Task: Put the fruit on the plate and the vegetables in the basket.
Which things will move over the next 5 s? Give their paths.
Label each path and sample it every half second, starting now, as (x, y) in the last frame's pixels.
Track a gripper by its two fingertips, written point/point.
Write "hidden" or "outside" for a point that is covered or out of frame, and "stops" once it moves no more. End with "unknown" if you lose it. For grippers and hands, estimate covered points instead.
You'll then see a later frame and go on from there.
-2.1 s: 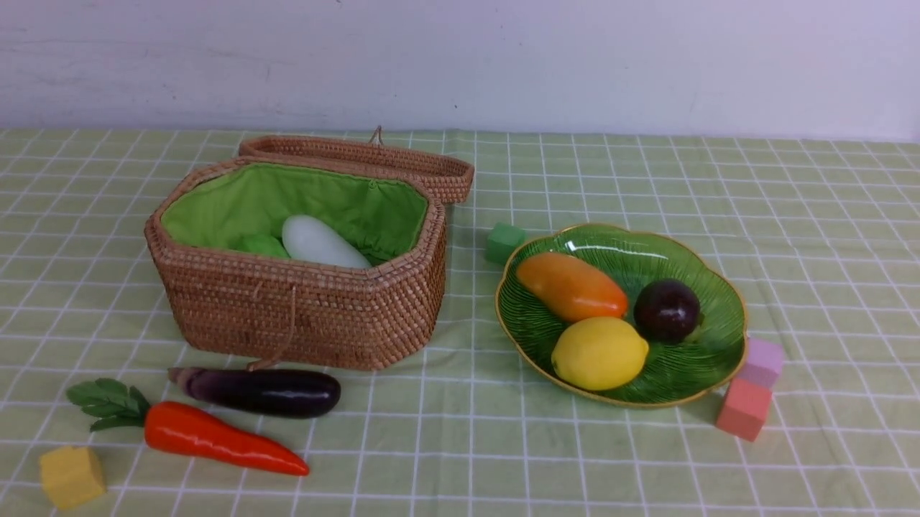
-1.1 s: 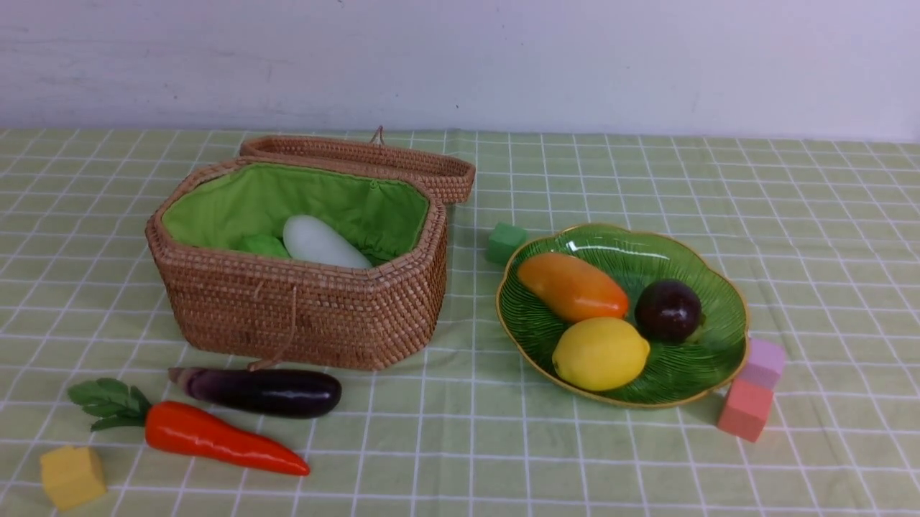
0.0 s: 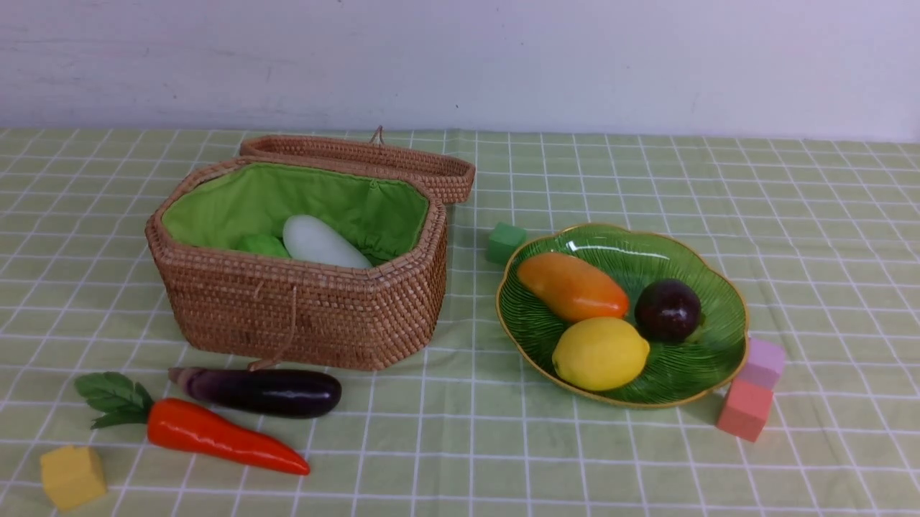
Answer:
orange toy carrot with green leaves: (195, 427) (195, 427) (195, 427) (195, 427) (195, 427) (195, 427) (195, 427) (195, 427) (189, 441) (183, 455) (200, 290)
robot's left gripper: outside outside outside outside/(24, 481) outside outside (108, 373)/(145, 360) (178, 434)/(221, 401) (187, 462)/(233, 419) (180, 480)/(217, 453) (133, 396)/(175, 364)

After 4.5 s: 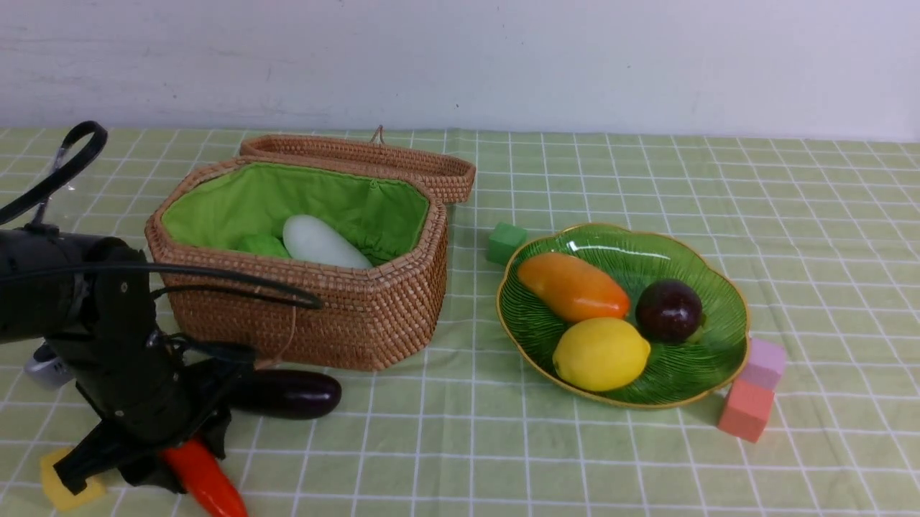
orange toy carrot with green leaves: (183, 455) (200, 290) (229, 132) (274, 176) (262, 248) (262, 248) hidden hidden hidden hidden hidden
robot's left gripper: (180, 480)/(217, 453) (133, 396)/(175, 364) (214, 141)/(250, 115) (271, 179)/(308, 134) (201, 195)/(271, 161) (218, 316)/(243, 345) (245, 331)/(252, 369) (310, 332)/(338, 356) (262, 346)/(281, 379) (306, 367)/(317, 405) (308, 351)/(320, 393)

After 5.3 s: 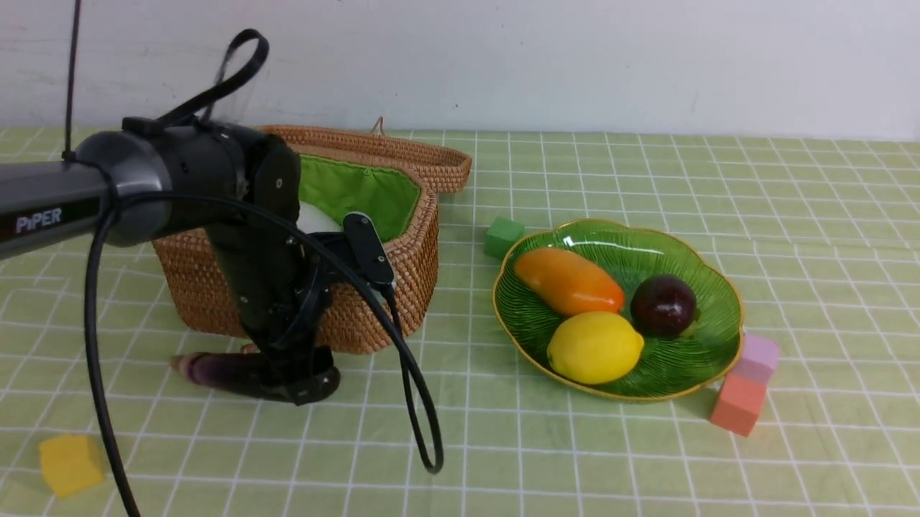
purple toy eggplant: (260, 375) (260, 375) (260, 369) (260, 370) (256, 380) (252, 395) (233, 340) (240, 75) (292, 167) (333, 241) (333, 241)
robot's left gripper: (296, 341)/(312, 394) (235, 329)/(247, 393) (278, 359)/(278, 420) (284, 344)/(287, 404) (288, 344)/(292, 404) (289, 387)/(293, 437) (272, 322)/(289, 362) (245, 36)/(295, 46) (264, 96)/(336, 103) (339, 231)/(361, 243) (285, 368)/(285, 368)

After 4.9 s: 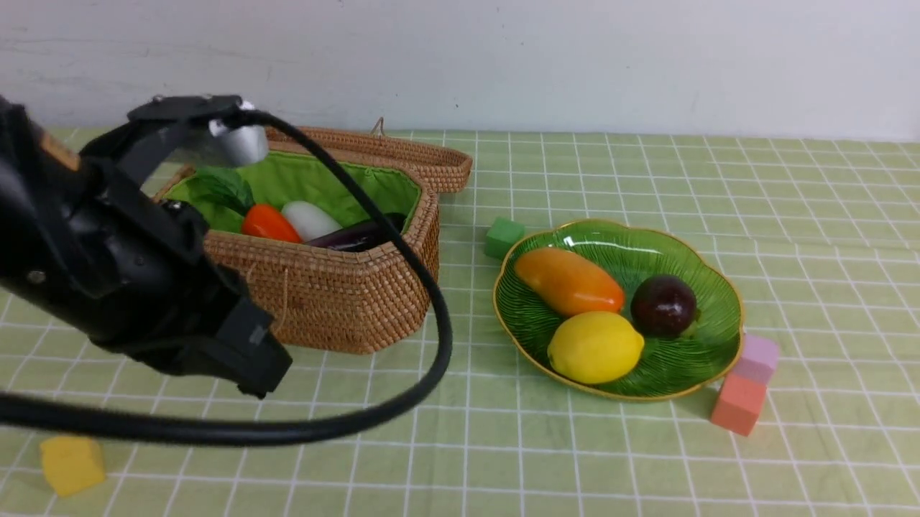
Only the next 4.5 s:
robot's left gripper: (269, 372)/(269, 372) (274, 433)/(274, 433) (240, 444)/(240, 444) outside outside outside outside outside outside outside

